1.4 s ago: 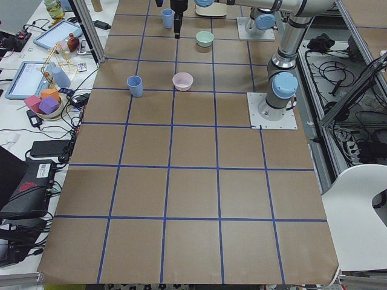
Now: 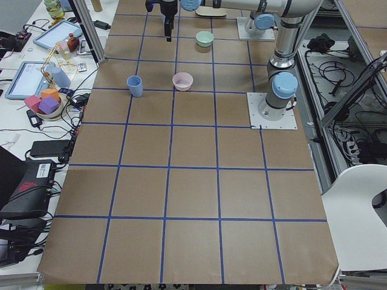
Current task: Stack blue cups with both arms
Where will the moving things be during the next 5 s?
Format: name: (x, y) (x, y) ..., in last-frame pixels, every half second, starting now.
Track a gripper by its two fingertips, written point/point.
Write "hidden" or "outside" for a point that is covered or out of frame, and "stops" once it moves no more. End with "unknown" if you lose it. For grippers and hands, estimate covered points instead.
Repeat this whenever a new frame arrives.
blue cup: (135, 86) (135, 86) (135, 86) (135, 86) (141, 71) (149, 57) (157, 55) (161, 53) stops
blue cup: (167, 19) hidden hidden (167, 19) (167, 10) (167, 2) hidden hidden hidden hidden (160, 35)
left gripper: outside outside outside (166, 15)/(166, 13) outside outside outside outside outside outside (160, 30)/(160, 27)
right gripper: (169, 42)/(169, 37) (143, 62)/(142, 57) (138, 73)/(138, 68) (134, 82)/(135, 78) (140, 68)/(141, 65) (149, 53)/(149, 51) (157, 51)/(157, 48) (163, 46)/(162, 42) (166, 41)/(166, 36) (173, 40)/(172, 35) (179, 39)/(179, 34)

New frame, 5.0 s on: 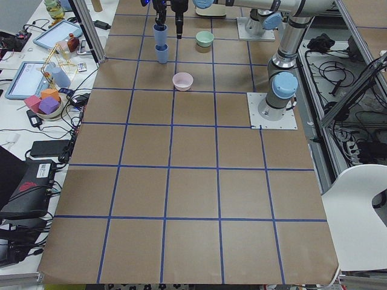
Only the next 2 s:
blue cup: (160, 35) (160, 39) (161, 44) stops

